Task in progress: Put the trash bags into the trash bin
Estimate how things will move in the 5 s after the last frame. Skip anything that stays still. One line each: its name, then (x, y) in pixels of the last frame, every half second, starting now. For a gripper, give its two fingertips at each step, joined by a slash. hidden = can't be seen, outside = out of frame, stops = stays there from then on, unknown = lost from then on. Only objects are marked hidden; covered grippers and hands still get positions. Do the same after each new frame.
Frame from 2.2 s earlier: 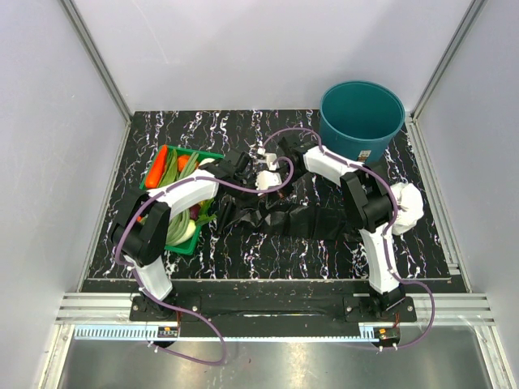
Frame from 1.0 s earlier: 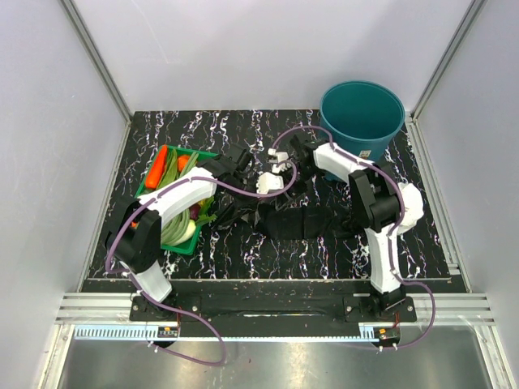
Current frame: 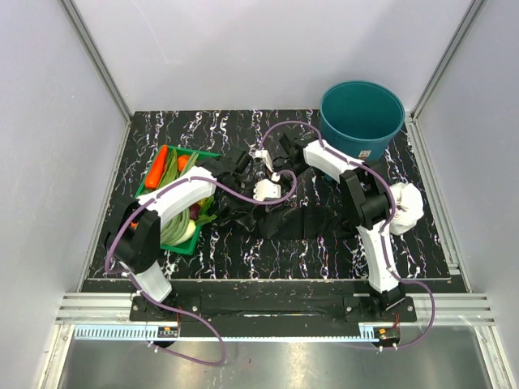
robot's right gripper: (267, 210)/(268, 200) (261, 219)/(261, 213) (265, 222)/(265, 222) (268, 219)/(268, 219) (268, 217)/(268, 217) (271, 219)/(271, 219) (273, 214)/(278, 213) (266, 209)/(269, 207) (263, 212)/(265, 209) (264, 205)/(267, 197) (261, 216)/(260, 207)

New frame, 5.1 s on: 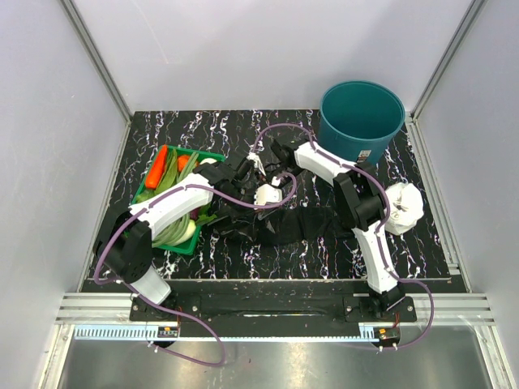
small black trash bag: (235, 224) (235, 222) (235, 220) (234, 219) (235, 220) (236, 216) (229, 212) (226, 214) (227, 217) stops
robot's left gripper: (253, 222)/(253, 222) (254, 222)/(254, 222) (254, 221)/(254, 221) (255, 213)/(255, 213) (261, 214)/(261, 214) (265, 207)/(265, 207) (240, 206)/(241, 210) (233, 215)/(233, 215) (234, 219)/(234, 219) (240, 205)/(240, 207) (234, 185)/(243, 207)
robot's right gripper: (259, 218)/(257, 209) (258, 218)/(257, 214) (259, 221)/(259, 221) (259, 213)/(259, 213) (263, 213)/(263, 213) (272, 210)/(272, 210) (297, 199)/(297, 199) (288, 220)/(298, 213) (300, 215)/(305, 209) (325, 199)/(327, 197) (302, 208)/(312, 197)

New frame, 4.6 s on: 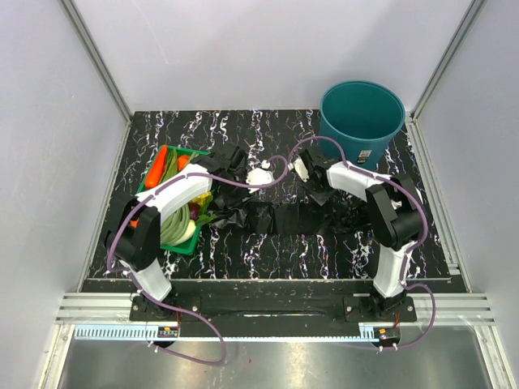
large black trash bag: (308, 218) (309, 218) (309, 218) (310, 218) (310, 219) (311, 219) (314, 220) (316, 220) stops
small black trash bag: (230, 216) (230, 218) (230, 221) (228, 225) (225, 230) (227, 229) (231, 224) (234, 214) (237, 204) (239, 206) (239, 209)
robot's left gripper: (240, 202)/(242, 208) (234, 187)/(243, 208) (236, 189)/(242, 214) (227, 210)/(231, 238) (223, 214)/(228, 241) (227, 217)/(230, 244) (249, 226)/(248, 254) (264, 214)/(264, 241) (264, 205)/(265, 231) (267, 221)/(267, 221) (261, 224)/(261, 224)
robot's right gripper: (323, 202)/(329, 195) (295, 208)/(305, 197) (276, 229)/(282, 216) (273, 238)/(279, 223) (265, 236)/(270, 217) (266, 225)/(266, 225) (287, 222)/(287, 222) (289, 218)/(289, 218) (291, 222)/(291, 222) (291, 223)/(292, 223) (285, 210)/(292, 207)

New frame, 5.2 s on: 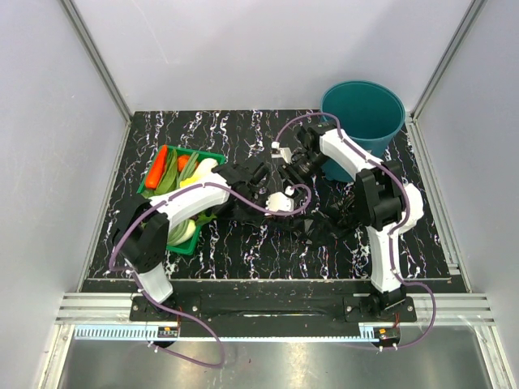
robot's left gripper: (260, 226)/(260, 226) (258, 226)/(258, 226) (258, 221)/(258, 221) (260, 220)/(260, 220) (262, 218)/(262, 218) (257, 210)/(257, 210) (260, 207)/(260, 207) (262, 210)/(262, 210) (261, 214)/(261, 214) (261, 214)/(261, 214) (261, 203)/(261, 203)
robot's right gripper: (284, 207)/(291, 203) (280, 215)/(285, 210) (278, 216)/(283, 210) (278, 210)/(284, 203) (279, 209)/(285, 204) (279, 200)/(284, 196) (281, 198)/(286, 187) (275, 208)/(280, 191) (271, 204)/(274, 194) (271, 201)/(271, 201) (278, 197)/(278, 197)

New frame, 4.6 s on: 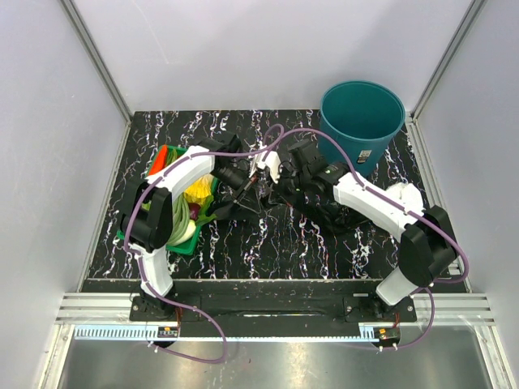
large black trash bag: (323, 210) (323, 213) (324, 213) (326, 207) (327, 200) (329, 198) (325, 207) (314, 215) (314, 215) (314, 215) (309, 210)
small black trash bag: (236, 209) (236, 206) (236, 201) (236, 198) (238, 204) (237, 215) stops
robot's left gripper: (261, 211)/(261, 211) (260, 202)/(260, 202) (257, 200)/(257, 200) (245, 189)/(245, 189) (237, 185)/(239, 188) (240, 172)/(251, 184) (247, 158)/(260, 172) (255, 161)/(268, 178) (252, 164)/(265, 181) stops
robot's right gripper: (270, 201)/(270, 201) (286, 198)/(286, 198) (293, 199)/(293, 199) (307, 195)/(307, 195) (308, 165)/(308, 165) (303, 167)/(303, 167) (295, 185)/(303, 178) (320, 203)/(330, 195) (335, 221)/(346, 213) (335, 217)/(340, 214) (325, 199)/(325, 199)

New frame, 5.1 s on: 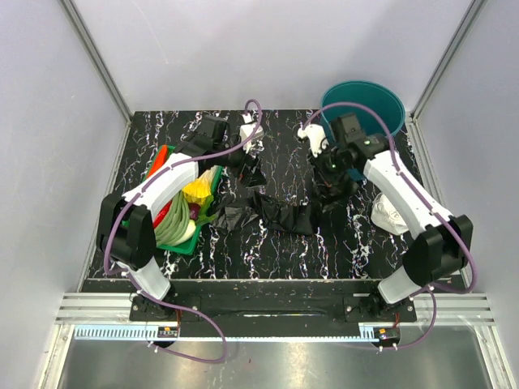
large black trash bag: (304, 207) (289, 204) (293, 207) (297, 210) (297, 210) (297, 210) (297, 210) (296, 210) (295, 211) (290, 210) (286, 210)
robot's left gripper: (256, 165)/(267, 182) (275, 161)/(285, 177) (283, 164)/(283, 191) (297, 177)/(292, 203) (303, 179)/(300, 197) (307, 177)/(304, 198) (311, 181)/(308, 194) (308, 191)/(306, 198) (306, 197)/(306, 197) (285, 191)/(285, 191) (290, 192)/(290, 192)
robot's right gripper: (315, 183)/(315, 183) (300, 182)/(300, 182) (301, 192)/(301, 192) (305, 197)/(305, 197) (308, 195)/(308, 195) (308, 195)/(308, 195) (308, 197)/(308, 197) (308, 196)/(308, 196) (310, 195)/(310, 195) (313, 180)/(318, 177) (304, 168)/(309, 166)

